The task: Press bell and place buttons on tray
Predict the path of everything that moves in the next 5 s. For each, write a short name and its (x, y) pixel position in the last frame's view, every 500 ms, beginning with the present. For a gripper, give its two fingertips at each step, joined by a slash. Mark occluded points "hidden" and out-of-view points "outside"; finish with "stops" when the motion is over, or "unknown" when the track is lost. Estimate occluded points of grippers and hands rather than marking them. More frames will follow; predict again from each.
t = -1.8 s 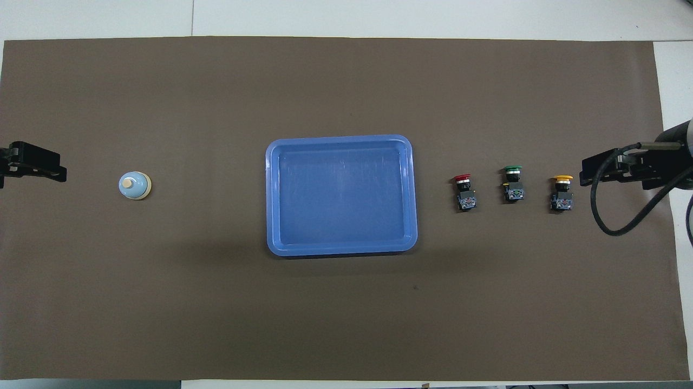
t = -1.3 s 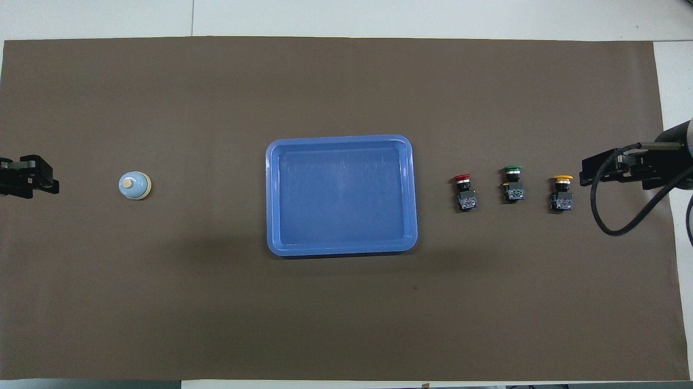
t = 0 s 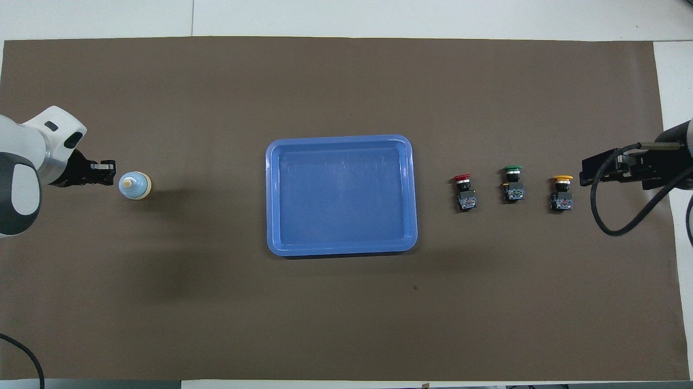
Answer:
robot's left gripper: (102, 178)/(102, 178) (117, 179)/(117, 179) (108, 177)/(108, 177) (88, 174)/(67, 176) (65, 177)/(8, 185) (46, 185)/outside (53, 188)/outside (58, 189)/outside (71, 192)/(11, 197) (59, 192)/outside (59, 192)/outside
robot's right gripper: (644, 181)/(585, 178) (644, 181)/(585, 178) (644, 181)/(585, 178) (644, 181)/(585, 178) (644, 181)/(585, 178) (643, 181)/(585, 180) (613, 183)/(565, 178) (577, 194)/(536, 187) (582, 209)/(543, 201) (584, 207)/(546, 199) (570, 207)/(551, 203)

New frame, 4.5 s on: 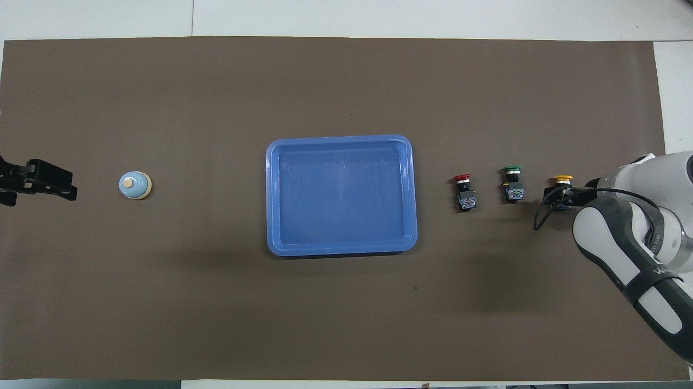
yellow push button: (562, 193) (559, 182) (549, 172) (440, 175) hidden (391, 203) stops
robot's right gripper: (583, 207)/(546, 199) (569, 206)/(552, 203) (563, 184)/(546, 183) (444, 192)/(426, 192) (395, 216)/(378, 215) (400, 216)/(381, 214) (430, 200)/(390, 196) (509, 171)/(470, 174) (525, 174)/(487, 179) (530, 182)/(494, 185) (519, 184)/(501, 185)

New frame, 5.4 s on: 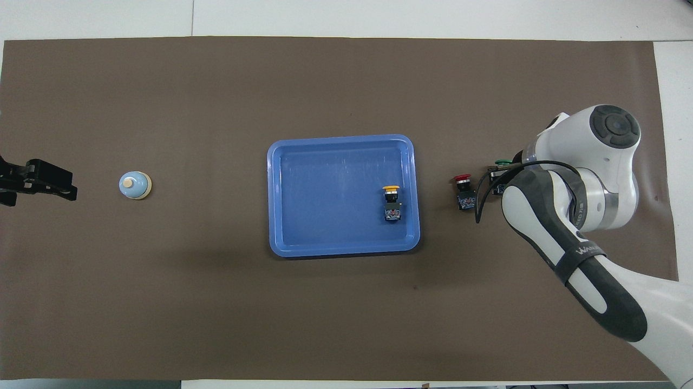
green push button: (504, 177) hidden hidden hidden hidden (354, 209) stops
robot's right gripper: (512, 181)/(496, 183) (423, 183)/(406, 184) (370, 203)/(353, 204) (362, 205)/(346, 207) (366, 208)/(341, 210) (422, 177)/(381, 182) (480, 170)/(443, 180) (482, 185)/(447, 194) (482, 196)/(454, 202) (461, 190)/(445, 192) (383, 194)/(365, 195)

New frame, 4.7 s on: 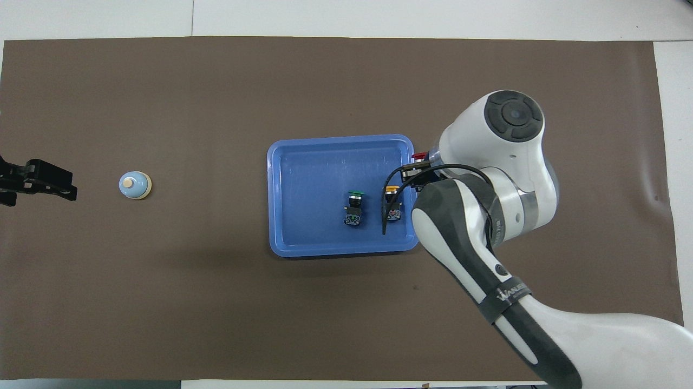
red push button: (422, 172) hidden hidden hidden hidden (315, 210) stops
robot's right gripper: (435, 180)/(418, 183) (346, 207)/(328, 208) (316, 212)/(299, 212) (321, 214)/(305, 214) (324, 216)/(307, 216) (338, 208)/(298, 207) (416, 175)/(369, 177) (521, 164)/(470, 174) (594, 178)/(539, 187) (623, 177)/(568, 181) (622, 180)/(567, 185)

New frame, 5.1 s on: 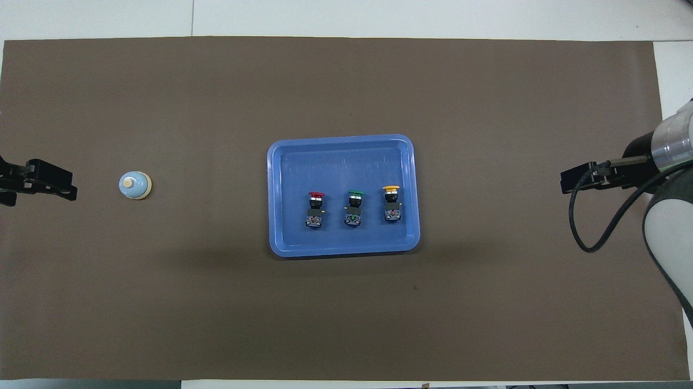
robot's left gripper: (59, 192)/outside (59, 192)/outside (59, 192)/outside (59, 192)/outside (56, 181)/(2, 189) (37, 189)/(35, 189) (85, 181)/(84, 181) (102, 176)/(102, 176) (118, 178)/(117, 178) (116, 178)/(116, 178) (92, 170)/(72, 173)

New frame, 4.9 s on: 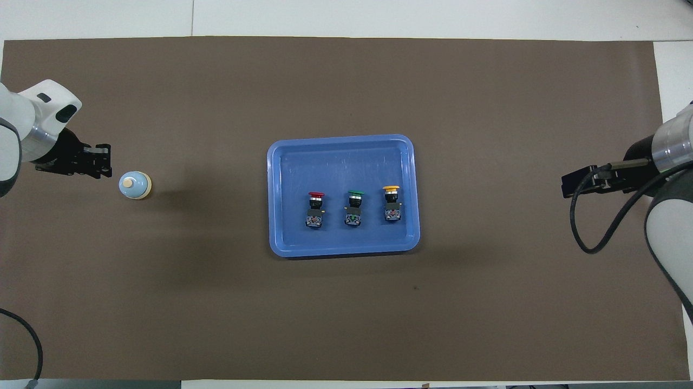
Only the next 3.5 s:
robot's left gripper: (98, 170)/(89, 171) (78, 184)/(25, 193) (71, 196)/(14, 205) (70, 200)/(13, 208) (66, 191)/(5, 198) (63, 184)/(2, 191) stops

